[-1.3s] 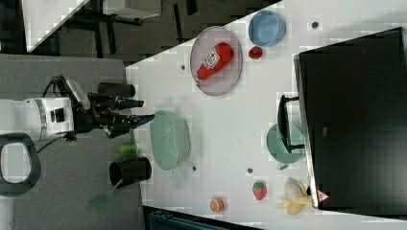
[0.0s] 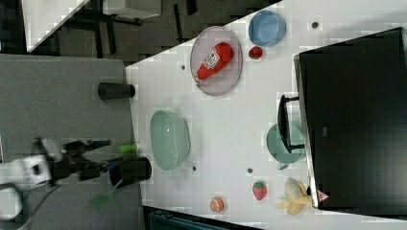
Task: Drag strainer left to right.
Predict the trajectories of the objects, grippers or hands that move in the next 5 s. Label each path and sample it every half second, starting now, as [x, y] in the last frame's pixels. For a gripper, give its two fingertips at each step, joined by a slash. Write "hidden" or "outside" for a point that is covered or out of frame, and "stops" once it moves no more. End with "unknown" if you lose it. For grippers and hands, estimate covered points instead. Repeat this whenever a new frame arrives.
green oval strainer: [169, 140] [169, 140] [169, 140] [171, 141] [174, 142] [187, 142] [202, 142] [216, 136] [228, 135] [238, 136] [242, 136]
black robot gripper: [111, 142]/[123, 159] [132, 138]/[142, 157] [157, 132]/[162, 153] [169, 130]/[173, 153] [176, 130]/[181, 155] [191, 130]/[195, 156] [208, 129]/[211, 157] [223, 120]/[225, 150] [239, 121]/[240, 152] [254, 120]/[254, 152] [255, 121]/[259, 150]

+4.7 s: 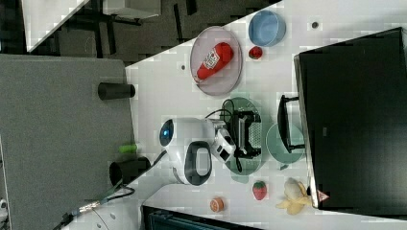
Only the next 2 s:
black robot gripper: [260, 119]/[261, 151] [251, 122]/[257, 150] [202, 130]/[212, 157] [148, 139]/[163, 166] [120, 144]/[137, 171]

